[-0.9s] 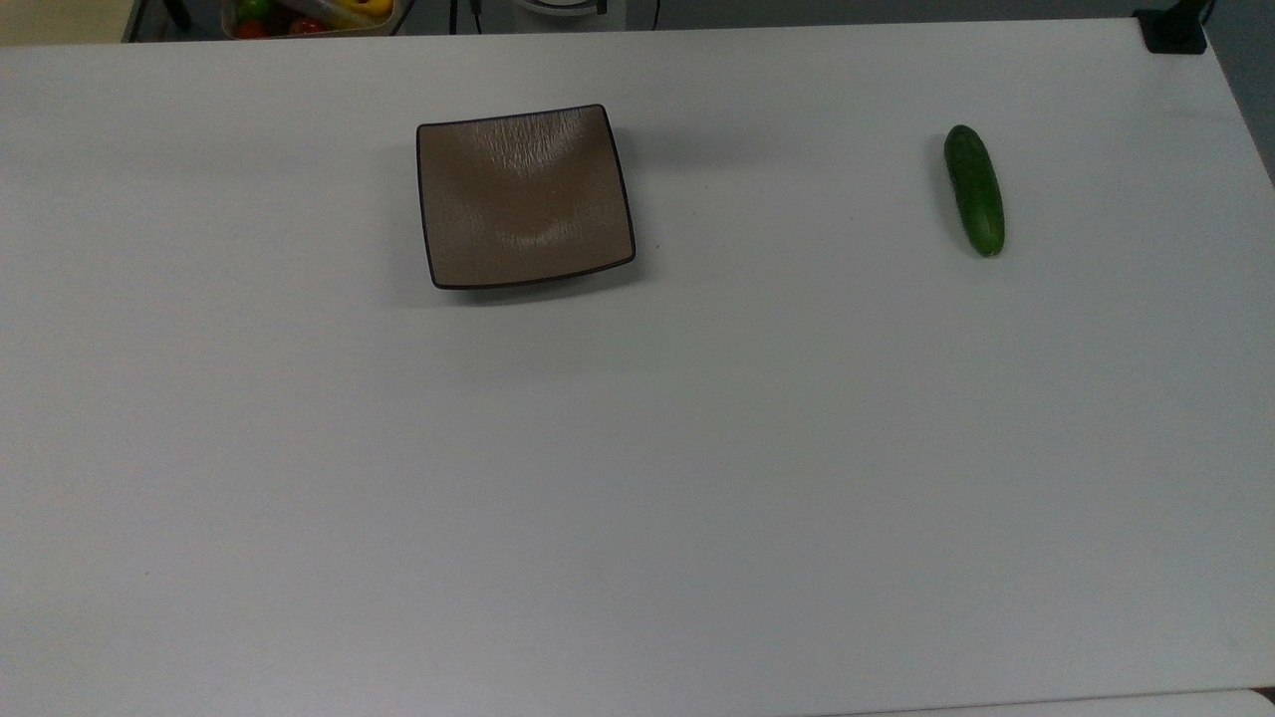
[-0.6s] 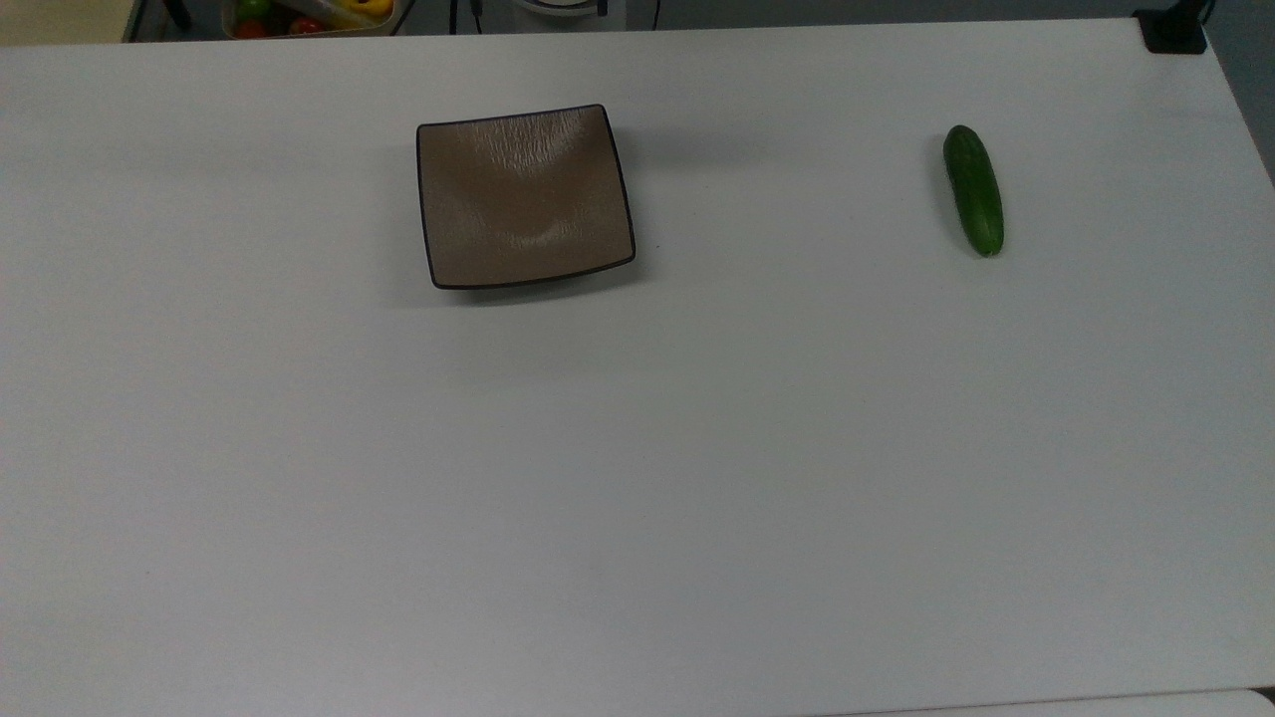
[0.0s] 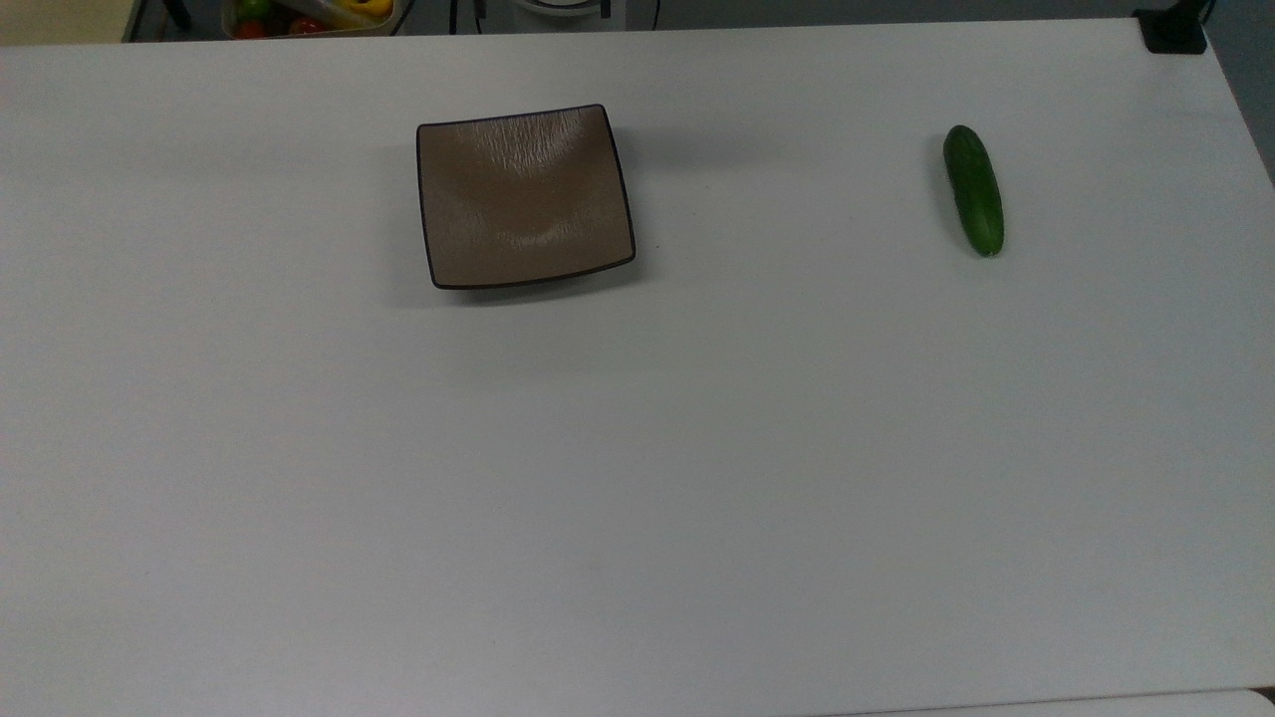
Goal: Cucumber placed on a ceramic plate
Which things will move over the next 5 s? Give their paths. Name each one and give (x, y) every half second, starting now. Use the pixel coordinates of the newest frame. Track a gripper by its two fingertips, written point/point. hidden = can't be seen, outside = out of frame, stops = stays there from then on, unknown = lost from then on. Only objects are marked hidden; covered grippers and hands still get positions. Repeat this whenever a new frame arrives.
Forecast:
green cucumber: (974, 191) (974, 191) (974, 191) (974, 191) (974, 191) (974, 191) (974, 191) (977, 192) (989, 179) (935, 64) (776, 7)
gripper: (493, 32)/(599, 27) (602, 30)/(706, 15) outside (895, 91)/(984, 66) (934, 161)/(1016, 139) (956, 192)/(1032, 168) (957, 201)/(1030, 178) (973, 201)/(1011, 189) (983, 190)/(1021, 177) (920, 77)/(967, 65) outside

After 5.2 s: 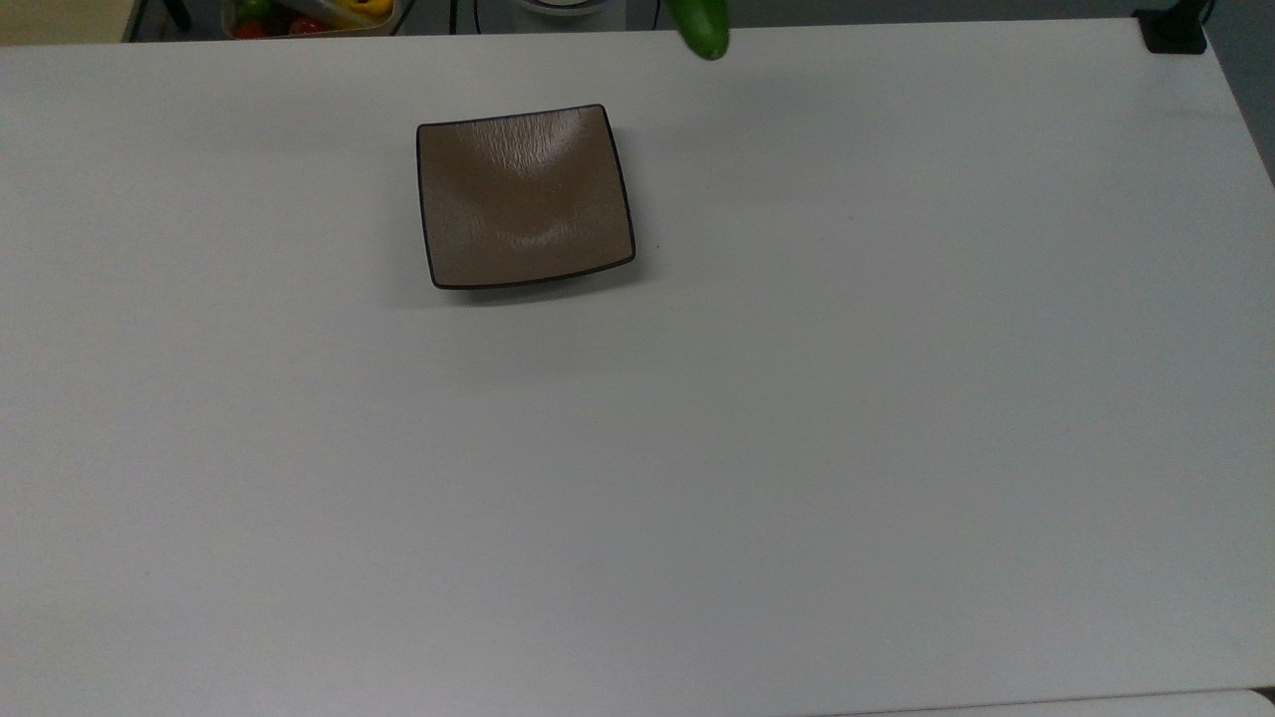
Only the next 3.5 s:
green cucumber: (693, 0) (556, 66) (518, 150) (524, 201) (517, 208) (499, 210) (504, 208) (492, 209)
gripper: (652, 2)/outside (520, 80)/(567, 71) (510, 164)/(552, 158) (521, 222)/(561, 217) (508, 217)/(572, 209) (498, 155)/(586, 150) (489, 15)/(592, 15) (492, 13)/(597, 11)

